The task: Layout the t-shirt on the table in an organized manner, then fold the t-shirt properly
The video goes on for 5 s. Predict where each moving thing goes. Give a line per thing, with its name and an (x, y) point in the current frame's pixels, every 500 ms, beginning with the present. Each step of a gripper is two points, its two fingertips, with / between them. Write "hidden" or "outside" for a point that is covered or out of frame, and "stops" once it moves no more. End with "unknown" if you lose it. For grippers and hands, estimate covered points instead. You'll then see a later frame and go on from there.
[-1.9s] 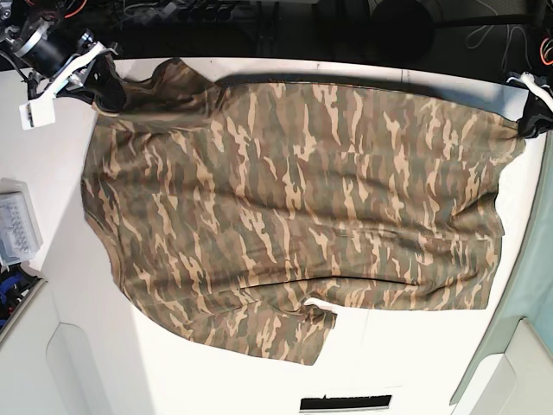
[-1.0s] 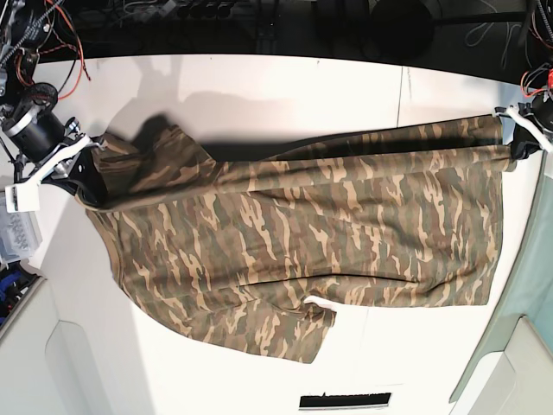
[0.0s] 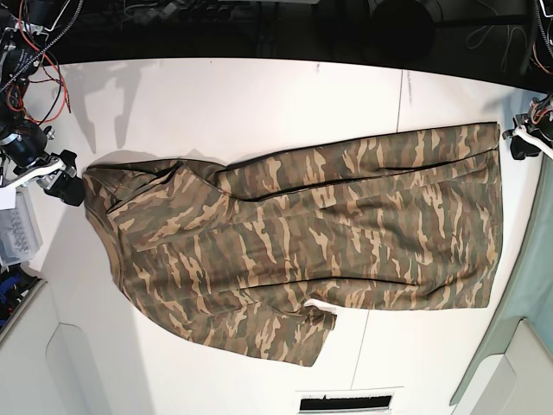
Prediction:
camouflage t-shirt: (297, 236) (297, 236) (297, 236) (297, 236) (298, 237) (284, 218) (269, 195) (267, 188) stops
robot's left gripper: (521, 157)/(507, 160) (517, 148)/(501, 152) (505, 149)/(490, 154) (500, 158)/(485, 163) (470, 155)/(469, 155) (492, 141)/(491, 141) (484, 126)/(482, 125) (506, 143)/(495, 139) (510, 177)/(499, 173) (503, 201)/(491, 199) (488, 217)/(477, 217)
robot's right gripper: (80, 207)/(66, 200) (85, 186)/(65, 171) (130, 198)/(109, 186) (130, 202)/(108, 191) (119, 202)/(118, 201) (86, 170)/(85, 169) (73, 116)/(72, 115) (45, 134)/(32, 127) (38, 224)/(22, 217) (51, 246)/(36, 236) (95, 239)/(80, 232)

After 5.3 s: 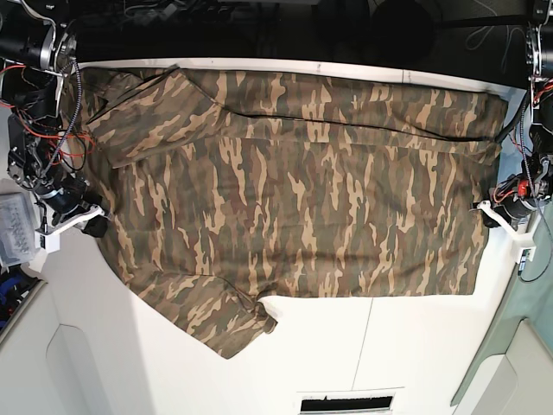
camouflage t-shirt: (270, 189) (265, 181) (263, 176) stops
robot's left gripper: (476, 216)/(475, 216) (484, 228)/(482, 228) (479, 208)/(474, 205) (486, 218)/(472, 213) (489, 225)/(475, 220) (497, 250)/(482, 247) (494, 251)/(479, 248) (498, 253)/(484, 250) (500, 253)/(486, 251) (473, 227)/(458, 227) (478, 241)/(463, 241)
robot's right gripper: (104, 236)/(100, 235) (79, 240)/(78, 240) (77, 193)/(71, 191) (64, 246)/(48, 239) (87, 244)/(71, 236) (113, 245)/(97, 239) (113, 244)/(98, 238) (113, 245)/(98, 238) (110, 247)/(95, 240) (101, 246)/(85, 239) (124, 248)/(109, 241)

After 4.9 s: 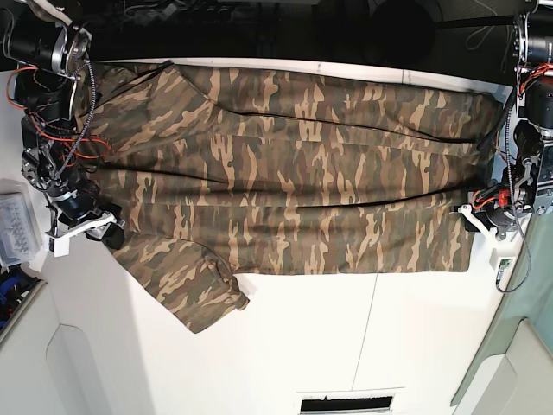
camouflage t-shirt: (263, 176) (263, 176) (264, 176) (264, 177) (265, 179) (269, 187) (264, 188) (258, 189) (250, 167) (245, 150) (245, 150)
robot's left gripper: (475, 229)/(460, 228) (482, 230)/(467, 231) (459, 226)/(445, 228) (443, 226)/(441, 226) (445, 248)/(444, 248) (454, 273)/(452, 273) (455, 276)/(453, 276) (457, 286)/(456, 286) (475, 267)/(473, 266) (464, 214)/(461, 213) (466, 208)/(456, 204)
robot's right gripper: (121, 247)/(106, 240) (124, 246)/(109, 240) (125, 246)/(109, 240) (125, 239)/(124, 239) (119, 263)/(118, 262) (104, 284)/(102, 283) (101, 283)/(99, 283) (89, 286)/(88, 286) (70, 241)/(68, 241) (67, 194)/(57, 191) (56, 239)/(40, 229)

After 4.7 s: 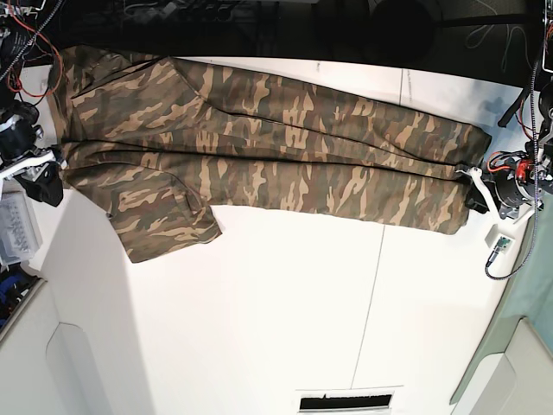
robot's left gripper: (469, 208)/(459, 204) (466, 209)/(456, 204) (465, 210)/(455, 206) (465, 211)/(455, 206) (467, 239)/(453, 233) (467, 231)/(454, 228) (448, 215)/(435, 212) (450, 213)/(437, 209) (451, 211)/(438, 208) (452, 209)/(439, 205) (453, 208)/(440, 204)
robot's right gripper: (59, 208)/(47, 204) (71, 237)/(55, 224) (100, 227)/(83, 216) (104, 224)/(99, 221) (105, 224)/(104, 223) (104, 230)/(104, 229) (120, 236)/(111, 232) (120, 237)/(119, 237) (103, 245)/(102, 245) (102, 209)/(102, 209) (90, 146)/(89, 146)

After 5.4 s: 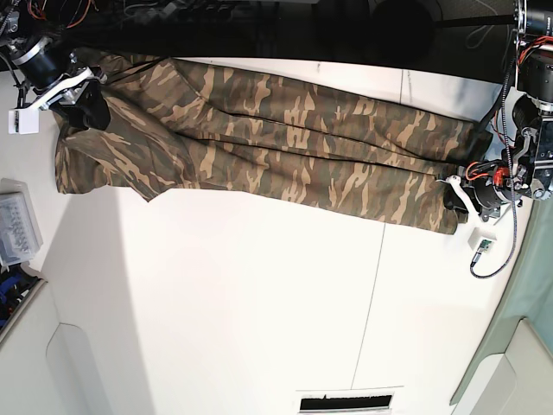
camouflage t-shirt: (249, 141) (249, 140) (249, 139) (249, 139) (247, 139) (239, 140) (235, 140) (235, 139) (227, 137) (209, 133) (204, 132)
robot's left gripper: (453, 207)/(440, 203) (458, 214)/(444, 210) (472, 227)/(457, 223) (468, 198)/(453, 194) (466, 179)/(449, 176) (436, 179)/(422, 176) (431, 187)/(429, 187) (427, 195)/(425, 194) (403, 218)/(400, 216) (308, 183)/(305, 181) (290, 172)/(288, 170)
robot's right gripper: (106, 130)/(92, 130) (92, 173)/(74, 172) (133, 162)/(133, 162) (147, 150)/(147, 150) stops

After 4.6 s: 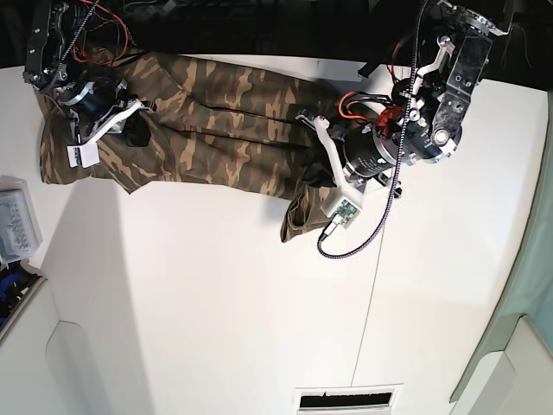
camouflage t-shirt: (205, 132) (203, 132) (195, 125) stops
robot's left gripper: (300, 178)/(298, 176) (290, 170)/(287, 168) (241, 128)/(238, 125) (238, 136)/(224, 121) (229, 130)/(215, 114) (225, 135)/(212, 119) (265, 177)/(249, 161) (309, 193)/(293, 179) (336, 181)/(319, 170) (361, 167)/(344, 157) (361, 168)/(345, 158)
robot's right gripper: (148, 150)/(148, 150) (148, 150)/(148, 150) (148, 150)/(148, 150) (148, 150)/(148, 150) (148, 150)/(148, 150) (152, 156)/(140, 155) (94, 173)/(82, 171) (78, 163)/(56, 158) (69, 151)/(48, 145) (58, 147)/(34, 139) (72, 141)/(52, 131)

